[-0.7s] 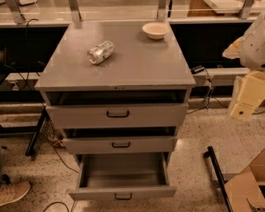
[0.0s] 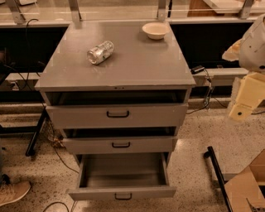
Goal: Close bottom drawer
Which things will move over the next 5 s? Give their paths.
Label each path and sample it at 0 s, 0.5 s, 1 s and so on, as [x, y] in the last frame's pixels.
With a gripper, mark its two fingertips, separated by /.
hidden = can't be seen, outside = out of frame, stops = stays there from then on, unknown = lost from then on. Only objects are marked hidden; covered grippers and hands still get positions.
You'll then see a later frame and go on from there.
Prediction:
white robot gripper with yellow fingers: [223, 57]/[232, 124] [208, 86]/[213, 148] [193, 115]/[194, 172] [183, 135]/[181, 188] [174, 145]/[173, 195] [160, 162]/[160, 205] [153, 172]/[153, 210] [152, 176]/[150, 210] [154, 180]/[151, 210] [155, 189]/[153, 210] [155, 200]/[154, 210]

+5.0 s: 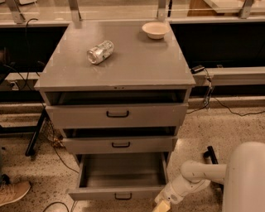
grey drawer with black handle: [123, 177] [123, 177] [123, 177] [123, 177] [123, 177] [123, 174] [123, 173] [123, 169] [123, 165] [123, 161] [123, 159]
white robot gripper with yellow fingers: [155, 200]/[154, 210] [154, 203]/[155, 210] [154, 205]/[156, 208] [155, 206]/[158, 210] [156, 205]/[158, 208] [155, 202]/[158, 205] [154, 198]/[157, 202] [152, 189]/[155, 193] [151, 183]/[153, 186] [149, 177]/[151, 181] [145, 170]/[147, 174]

